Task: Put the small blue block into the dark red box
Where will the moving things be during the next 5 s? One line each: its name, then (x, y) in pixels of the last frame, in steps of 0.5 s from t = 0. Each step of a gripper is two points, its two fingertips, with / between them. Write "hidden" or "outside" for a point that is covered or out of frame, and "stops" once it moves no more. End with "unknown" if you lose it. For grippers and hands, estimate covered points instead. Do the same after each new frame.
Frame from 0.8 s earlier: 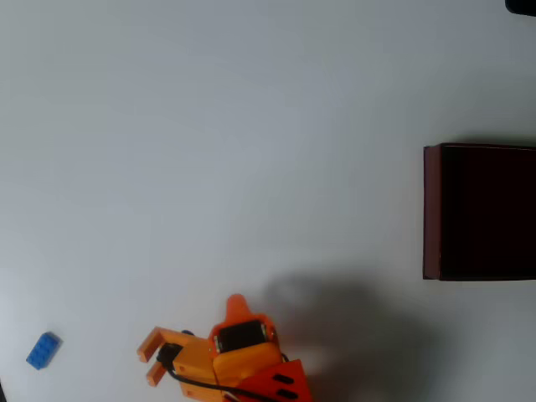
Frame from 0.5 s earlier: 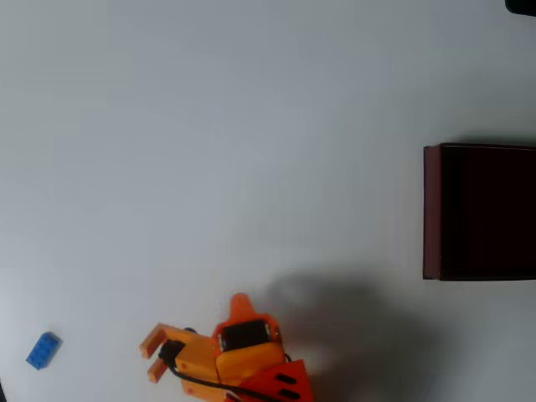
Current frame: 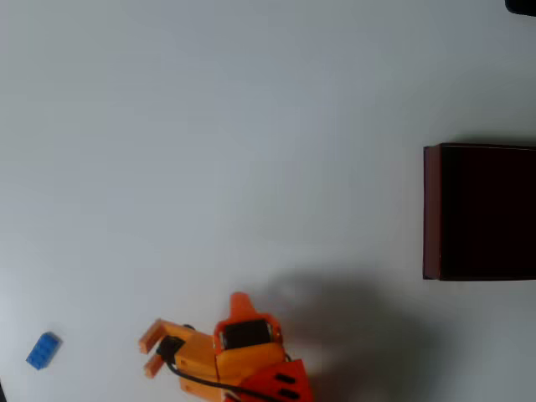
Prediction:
small blue block: (44, 350) (44, 350) (44, 350) hidden hidden (44, 350) (44, 350) (44, 350) hidden hidden (63, 342)
gripper: (238, 300)/(238, 300) (211, 334)/(213, 332) (124, 385)/(163, 377) (60, 368)/(97, 378) (33, 368)/(68, 379) (18, 363)/(52, 374) (19, 349)/(53, 361) (29, 343)/(64, 356) (32, 345)/(67, 358) (37, 352)/(45, 355) (104, 324)/(114, 325)

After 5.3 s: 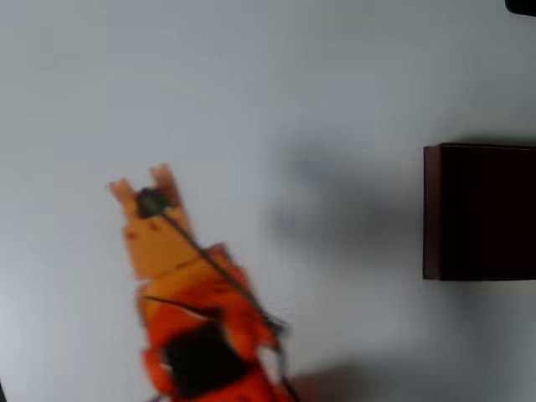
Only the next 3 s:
small blue block: hidden (391, 234) hidden (473, 227) stops
gripper: (184, 263)/(194, 259) (390, 240)/(400, 236) (460, 224)/(469, 220) (437, 237)/(459, 227) (286, 272)/(287, 271) (204, 319)/(203, 318) (194, 323)/(194, 323)

